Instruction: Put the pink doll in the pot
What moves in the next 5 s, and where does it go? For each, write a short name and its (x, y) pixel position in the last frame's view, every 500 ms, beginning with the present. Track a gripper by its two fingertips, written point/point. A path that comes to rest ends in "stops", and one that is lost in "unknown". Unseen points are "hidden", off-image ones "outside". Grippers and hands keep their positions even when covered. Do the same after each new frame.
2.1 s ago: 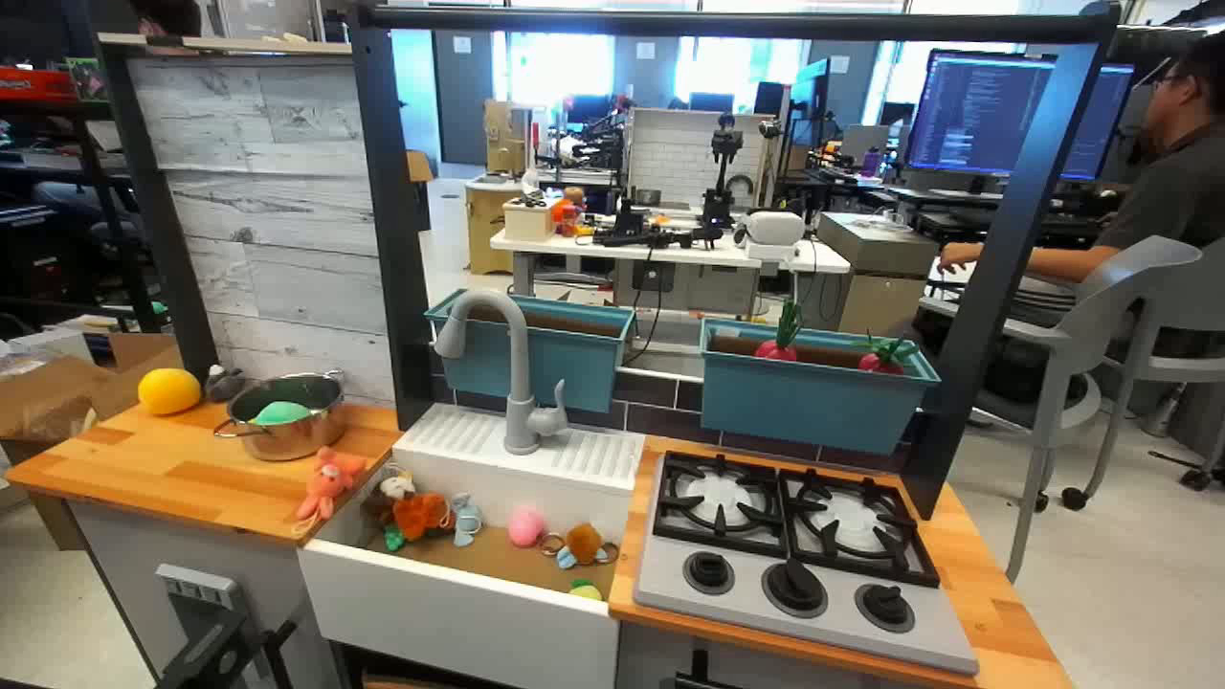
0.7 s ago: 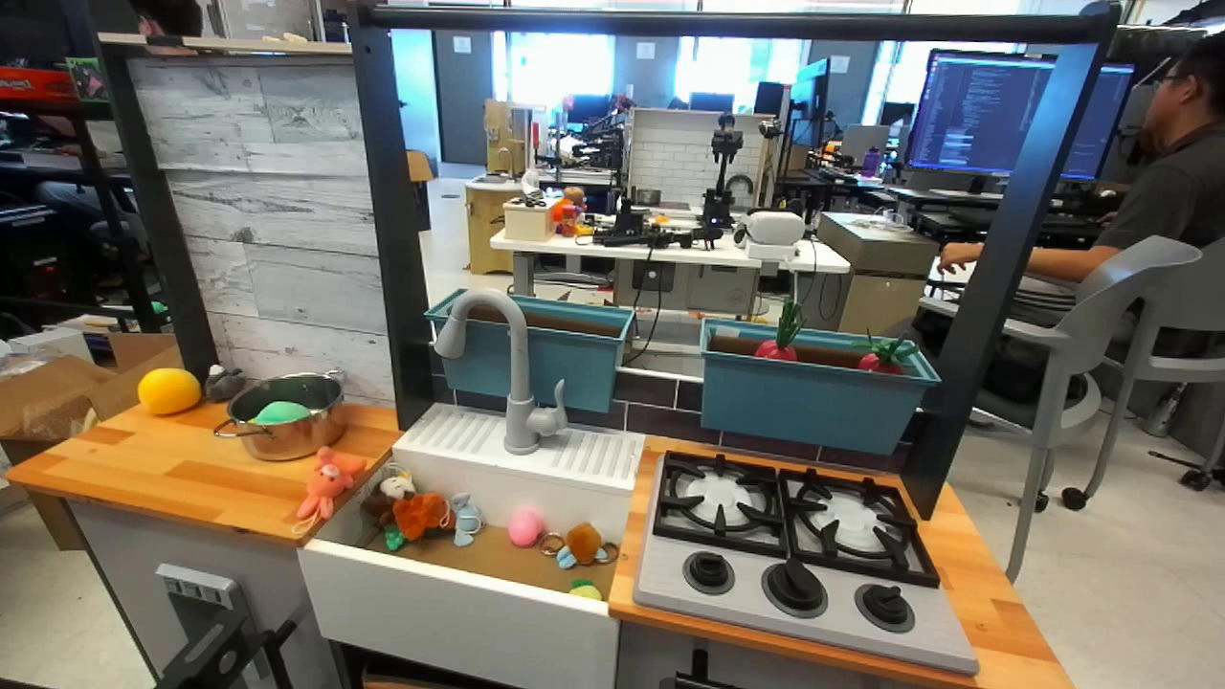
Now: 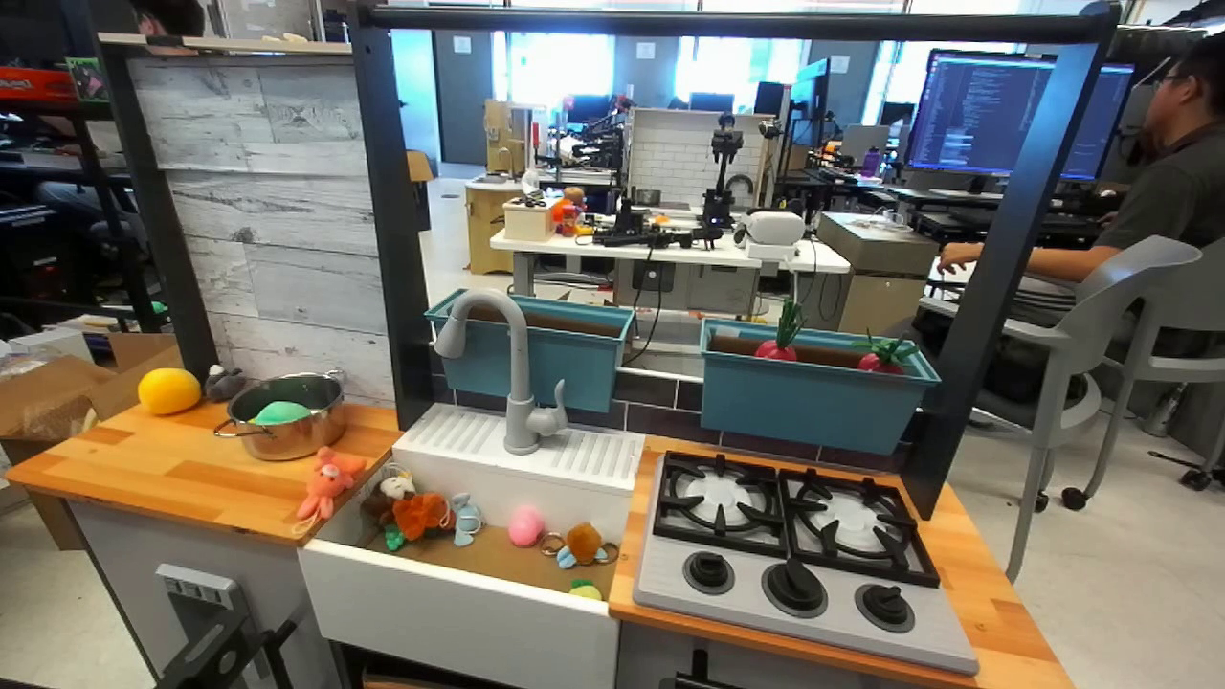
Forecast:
gripper: outside outside outside (332, 22)/outside (373, 137)/(244, 102) (392, 205)/(278, 184) (400, 245)/(298, 233) (393, 286)/(298, 275) (407, 311)/(319, 303) (418, 388)/(334, 381) (420, 449)/(336, 456)

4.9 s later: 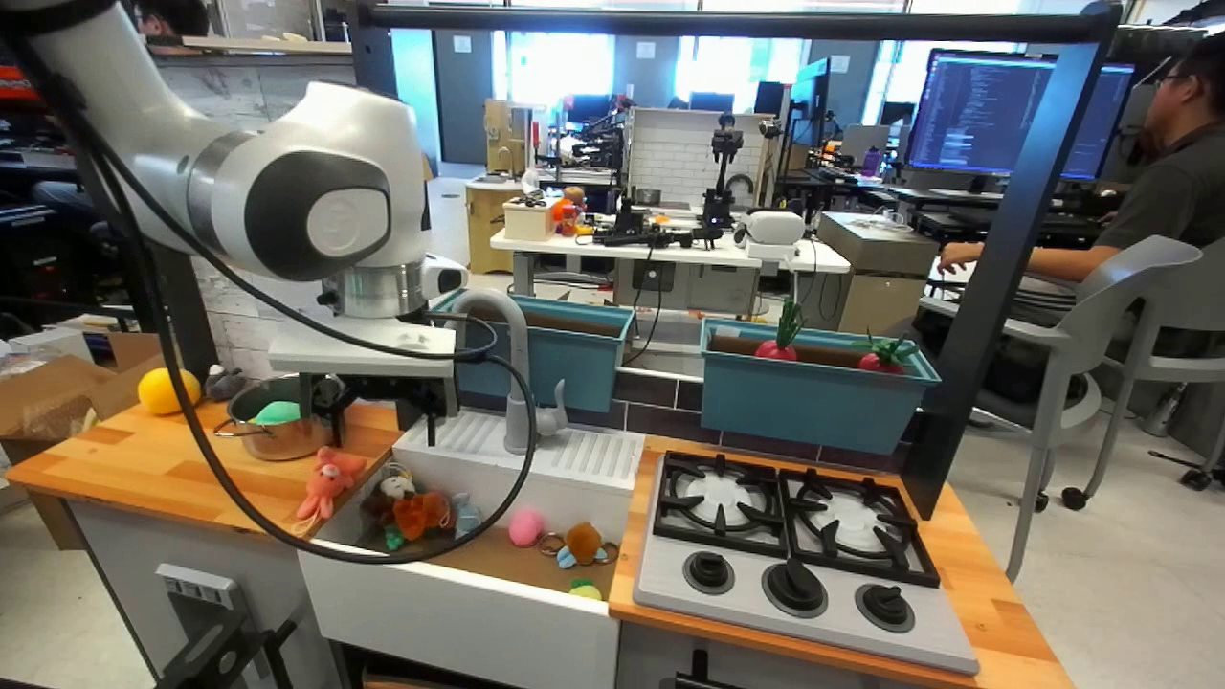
pink plush doll: (329, 484) (329, 484) (329, 484) (329, 484) (329, 484) (348, 472) (371, 457) (348, 396) (264, 354) (192, 308) (155, 252)
gripper: (429, 440)/(345, 442) (384, 466)/(296, 480) (391, 452)/(305, 472) (386, 452)/(302, 474) (386, 456)/(304, 479) (378, 465)/(327, 480) (370, 454)/(358, 457) (356, 396)/(346, 399) (273, 346)/(263, 350) (196, 310)/(183, 312) (164, 247)/(151, 247)

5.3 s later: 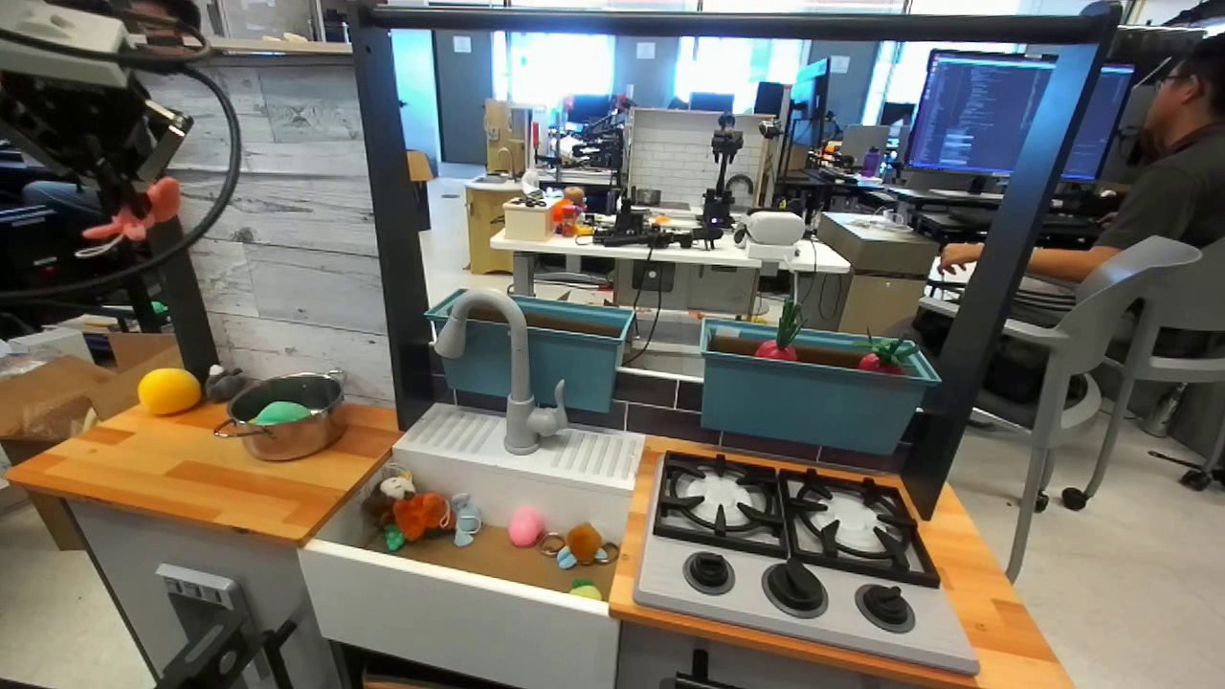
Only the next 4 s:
pink plush doll: (136, 212) (102, 186) (118, 159) (170, 173) (167, 181) (220, 312) (269, 381) (295, 379) (295, 379)
green ball: (281, 419) (281, 419) (281, 419) (281, 419) (281, 419) (293, 415) (305, 411) stops
gripper: (142, 212)/(128, 212) (98, 189)/(84, 187) (110, 157)/(99, 155) (172, 171)/(165, 169) (161, 181)/(155, 179) (173, 182)/(155, 176) (196, 165)/(159, 157) stops

